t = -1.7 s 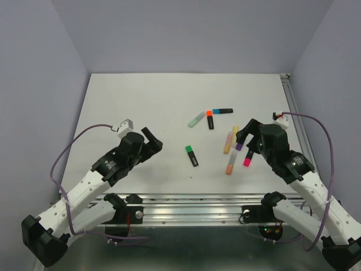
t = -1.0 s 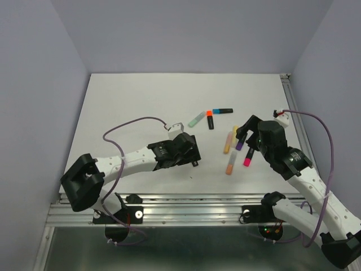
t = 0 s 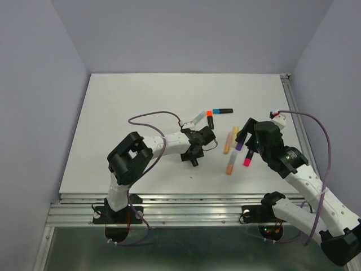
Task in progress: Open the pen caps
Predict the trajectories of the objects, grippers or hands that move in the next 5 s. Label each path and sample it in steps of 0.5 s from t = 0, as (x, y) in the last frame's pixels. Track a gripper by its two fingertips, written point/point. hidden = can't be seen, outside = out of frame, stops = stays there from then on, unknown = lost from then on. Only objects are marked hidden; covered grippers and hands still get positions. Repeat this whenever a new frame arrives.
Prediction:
black highlighter with green tip: (192, 158) (197, 157) (202, 157) (206, 157) (207, 158) (207, 158) (206, 159) (204, 159) (207, 180) (196, 195) hidden
bright green cap: hidden hidden (206, 148) (207, 149) (208, 150) hidden hidden (206, 150) (218, 125) (236, 99) (260, 118)
robot's left gripper: (186, 158)/(196, 156) (189, 160)/(194, 159) (202, 156)/(207, 157) (204, 157)/(209, 159) (204, 158)/(210, 159) (205, 157)/(211, 158) (204, 158)/(210, 160) (202, 160)/(208, 161) (204, 180)/(209, 182) (195, 188)/(200, 190) (160, 138)/(166, 136)
robot's right gripper: (239, 133)/(257, 141) (236, 137)/(254, 144) (212, 141)/(223, 140) (203, 143)/(214, 142) (203, 144)/(211, 144) (203, 147)/(206, 147) (204, 147)/(205, 147) (203, 145)/(205, 146) (214, 123)/(216, 123) (233, 90)/(235, 91) (261, 118)/(263, 120)

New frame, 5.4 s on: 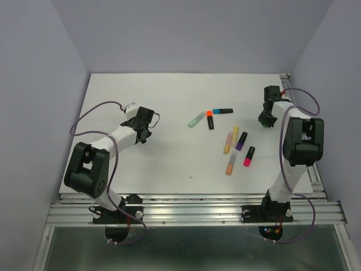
pale green highlighter: (197, 119) (197, 119) (197, 119) (197, 119) (197, 119) (197, 119) (195, 119) (182, 126) (180, 143) hidden hidden
pale green cap: (192, 124) (192, 124) (192, 124) (192, 124) (192, 124) (192, 124) (190, 125) (181, 134) (183, 151) hidden hidden
robot's left gripper: (139, 136)/(143, 134) (136, 137)/(141, 135) (134, 138)/(145, 134) (166, 113)/(183, 115) (189, 107)/(203, 115) (191, 112)/(202, 120) (199, 116)/(200, 117) (179, 119)/(183, 119) (178, 140)/(182, 137) (180, 144)/(183, 141) (179, 143)/(183, 140)
robot's right gripper: (265, 125)/(267, 126) (265, 127)/(270, 130) (260, 117)/(274, 127) (256, 112)/(271, 123) (252, 115)/(266, 125) (251, 116)/(266, 126) (251, 116)/(266, 126) (216, 129)/(230, 132) (177, 160)/(191, 156) (177, 155)/(188, 155) (181, 156)/(183, 156)

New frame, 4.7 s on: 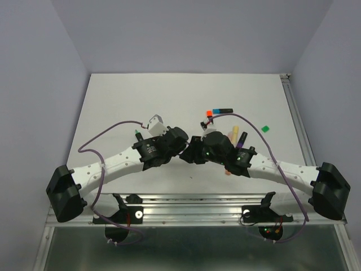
robot's left gripper: (180, 144)/(183, 141) (178, 141)/(181, 137) (151, 116)/(154, 113) (154, 128)/(158, 127) (149, 133)/(153, 132) (146, 135)/(152, 133) (143, 132)/(158, 127) (165, 121)/(182, 117) (202, 115)/(218, 115) (200, 118)/(216, 119) (200, 120)/(209, 121)
robot's right gripper: (180, 155)/(185, 155) (180, 155)/(182, 155) (180, 176)/(182, 176) (215, 148)/(217, 149) (257, 140)/(260, 142) (264, 146)/(267, 148) (263, 144)/(270, 150) (260, 131)/(274, 143) (256, 125)/(269, 136) stops

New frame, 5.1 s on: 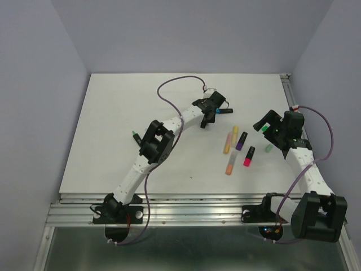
black highlighter with orange tip: (205, 120) (199, 127) (199, 142) (200, 151) (200, 155) (201, 153) (206, 162) (201, 163) (195, 162) (153, 147) (152, 147)
bright orange cap: hidden hidden (202, 139) (203, 142) (203, 146) (205, 145) (213, 134) (232, 120) (254, 123) (264, 140) (263, 145)
robot's left gripper: (201, 120)/(208, 121) (200, 122)/(206, 123) (194, 140)/(200, 141) (198, 150)/(204, 152) (198, 152)/(203, 154) (198, 152)/(204, 154) (205, 151)/(210, 152) (202, 192)/(207, 193) (176, 152)/(181, 151) (152, 146)/(158, 144) (149, 147)/(155, 145)
robot's right gripper: (254, 125)/(267, 136) (245, 127)/(258, 136) (220, 133)/(233, 138) (200, 140)/(214, 145) (201, 139)/(206, 141) (202, 138)/(203, 139) (208, 133)/(210, 134) (231, 95)/(233, 97) (258, 115)/(260, 117) (266, 139)/(268, 140) (266, 141)/(268, 143)

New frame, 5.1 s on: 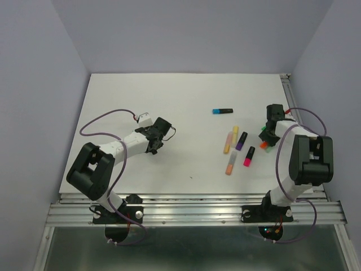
pastel peach highlighter: (228, 141) (228, 141) (228, 141) (228, 141) (228, 141) (228, 141) (220, 140) (217, 141) (209, 135) (199, 131) (191, 130)
pastel yellow-orange cap: (226, 150) (226, 150) (226, 150) (226, 150) (226, 150) (226, 150) (217, 148) (215, 150) (208, 144) (201, 140) (196, 138)
robot's left gripper: (149, 147)/(154, 145) (143, 149)/(158, 143) (183, 138)/(202, 139) (217, 129)/(234, 134) (217, 129)/(233, 134) (217, 132)/(232, 137) (221, 134)/(226, 136) (220, 134)/(223, 136) (208, 123)/(212, 123) (191, 121)/(194, 119) (186, 128)/(189, 125)
robot's right gripper: (265, 141)/(269, 144) (265, 125)/(279, 138) (259, 131)/(273, 143) (258, 131)/(272, 143) (258, 131)/(272, 143) (258, 131)/(272, 144) (258, 132)/(272, 144) (258, 131)/(272, 143) (243, 131)/(256, 139) (208, 147)/(220, 143) (192, 147)/(208, 140)

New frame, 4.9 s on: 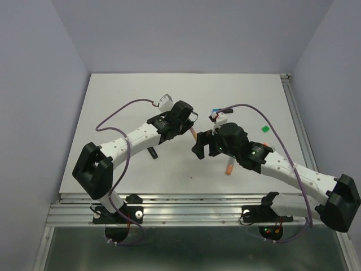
pastel peach highlighter: (192, 130) (190, 131) (183, 127) (176, 121) (169, 114) (164, 125) (160, 135) (161, 136) stops
pastel yellow-orange cap: (196, 138) (194, 139) (192, 145) (191, 152) (190, 160) hidden hidden hidden hidden hidden (257, 143)
robot's left gripper: (187, 125)/(191, 122) (185, 129)/(188, 126) (186, 130)/(189, 127) (185, 130)/(188, 127) (164, 111)/(167, 109) (160, 117)/(163, 116) (157, 129)/(160, 128) (156, 132)/(160, 130) (154, 133)/(166, 128) (172, 129)/(189, 126) (213, 138)/(231, 141)
robot's right gripper: (192, 147)/(208, 141) (190, 145)/(202, 139) (191, 144)/(197, 140) (191, 144)/(194, 142) (185, 163)/(188, 161) (210, 150)/(213, 150) (245, 140)/(249, 141) (256, 145)/(259, 147) (255, 141)/(258, 143) (252, 135)/(266, 143) (261, 125)/(276, 137)

